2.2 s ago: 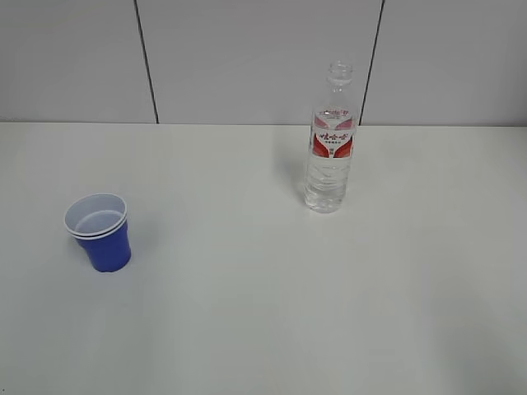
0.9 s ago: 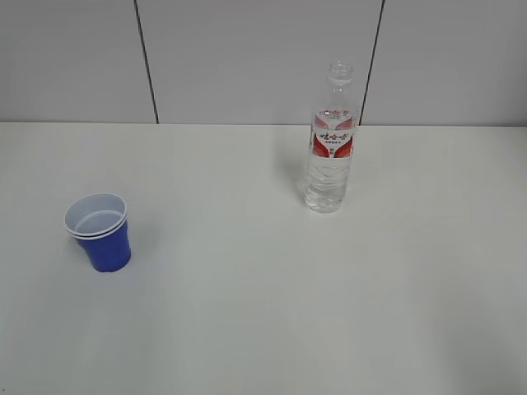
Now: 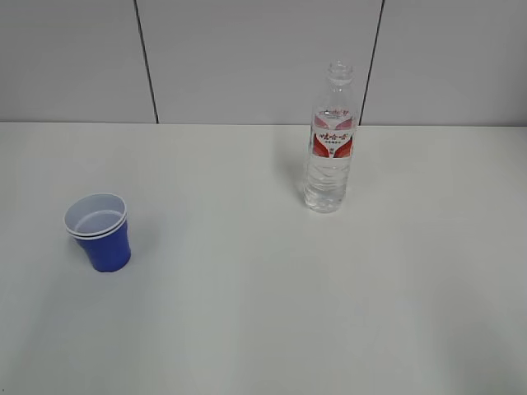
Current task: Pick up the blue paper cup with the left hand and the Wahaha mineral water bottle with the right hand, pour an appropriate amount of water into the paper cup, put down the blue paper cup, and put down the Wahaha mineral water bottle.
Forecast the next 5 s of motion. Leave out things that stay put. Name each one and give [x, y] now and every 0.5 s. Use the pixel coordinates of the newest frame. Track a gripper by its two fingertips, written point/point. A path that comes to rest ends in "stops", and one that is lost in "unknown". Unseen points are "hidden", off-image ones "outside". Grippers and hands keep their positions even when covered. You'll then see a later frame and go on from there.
robot's left gripper: outside outside outside outside/[0, 210] [20, 240]/[61, 250] [57, 246]/[101, 260] [62, 260]/[109, 268] [75, 250]/[121, 257] [88, 227]/[132, 235] [100, 232]/[136, 239] [102, 232]/[134, 239]

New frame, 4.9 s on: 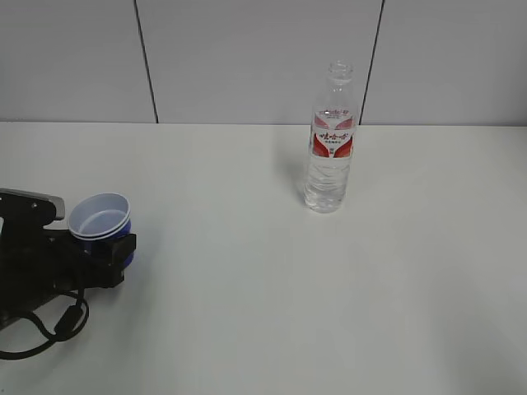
blue paper cup: [103, 232] [110, 227] [110, 206] [111, 201] stops
robot's left gripper: [102, 232]/[134, 239] [110, 228]/[141, 236] [112, 199]/[143, 208] [115, 200]/[146, 210] stops
robot's right gripper: outside outside outside outside [469, 116]/[522, 109] [375, 169]/[418, 162] [320, 170]/[364, 168] [326, 150]/[371, 150] [311, 167]/[360, 164] [315, 159]/[364, 158] [315, 155]/[362, 154]

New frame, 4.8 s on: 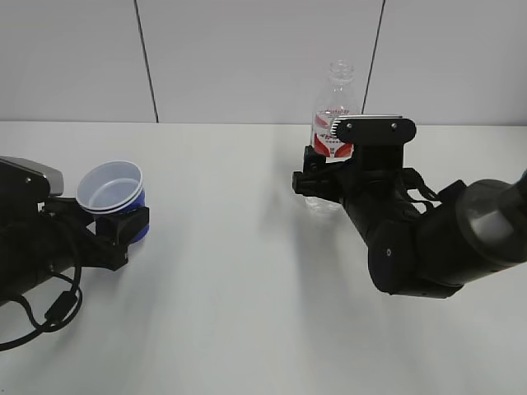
blue paper cup: [114, 202] [114, 202] [114, 202] [114, 202] [114, 202] [114, 202] [122, 207] [154, 222] [161, 224] [153, 229] [154, 232]
clear water bottle with red label: [332, 140] [333, 140] [331, 139] [331, 138] [330, 138] [331, 137] [325, 135] [285, 127] [240, 139] [234, 148] [233, 149]
robot's left gripper: [117, 200]/[148, 211] [117, 200]/[148, 211] [117, 200]/[148, 211] [117, 201]/[148, 211] [118, 201]/[148, 212] [118, 201]/[148, 212] [126, 204]/[155, 216] [160, 220]/[188, 237] [166, 218]/[194, 233] [157, 225]/[186, 240] [157, 228]/[186, 245]
robot's right gripper: [316, 149]/[365, 149] [311, 154]/[358, 154] [309, 148]/[354, 148] [312, 146]/[357, 146] [315, 140]/[358, 139] [313, 141]/[349, 141] [309, 142]/[341, 140] [272, 129]/[302, 116] [236, 142]/[260, 114] [241, 143]/[256, 109] [243, 137]/[252, 101]

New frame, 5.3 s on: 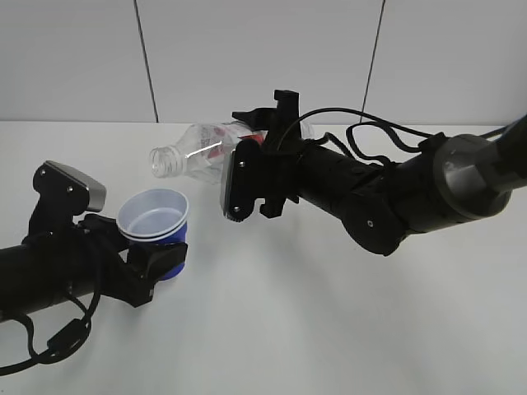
blue paper cup: [155, 235] [159, 238] [159, 244] [159, 247] [160, 249] [160, 253] [160, 254] [160, 254] [160, 255] [159, 253] [155, 244]
clear water bottle with red label: [232, 149] [234, 152] [233, 149] [234, 149] [234, 149] [234, 149] [234, 149] [235, 149] [235, 148] [235, 146] [234, 137]
robot's left gripper: [159, 230]/[188, 247] [163, 233]/[191, 251] [164, 238]/[191, 258] [163, 242]/[190, 262] [164, 243]/[191, 264] stops

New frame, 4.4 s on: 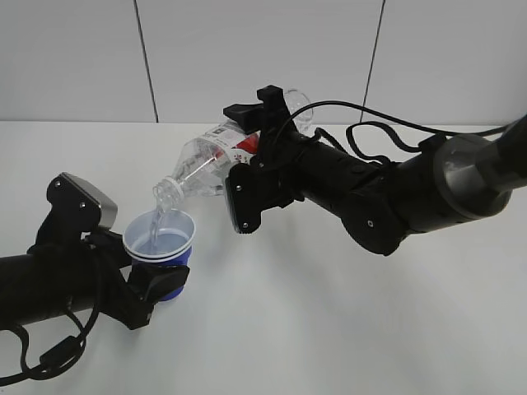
blue paper cup: [160, 255] [156, 246] [152, 236] [132, 208] [136, 199] [146, 195] stops
clear water bottle with red label: [235, 148] [234, 139] [234, 130] [253, 117] [258, 114] [258, 113] [260, 111] [273, 115] [316, 138] [321, 143] [322, 143]
robot's left gripper: [164, 249]/[190, 270] [164, 248]/[190, 269] [156, 231]/[184, 247] [131, 207]/[163, 216] [135, 194]/[165, 201] [149, 195]/[178, 202] [146, 190]/[183, 199] [129, 214]/[168, 223] [110, 205]/[153, 217] [93, 177]/[138, 189] [93, 180]/[137, 191]
robot's right gripper: [248, 129]/[243, 95] [245, 129]/[248, 93] [239, 127]/[257, 94] [247, 119]/[276, 96] [247, 118]/[277, 97] [247, 117]/[278, 98] [247, 117]/[278, 98] [257, 113]/[290, 99] [303, 141]/[334, 135] [302, 145]/[339, 138] [300, 153]/[341, 145]

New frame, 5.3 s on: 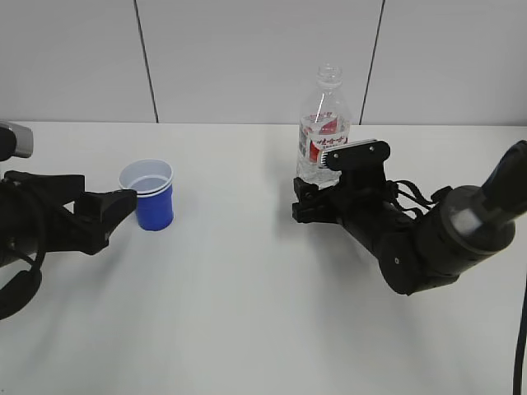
robot's left gripper: [93, 180]/[137, 191] [86, 181]/[130, 193] [12, 193]/[64, 202] outside outside outside outside outside outside stops
robot's right gripper: [304, 178]/[344, 170] [325, 181]/[370, 171] [367, 208]/[416, 186] outside outside stops

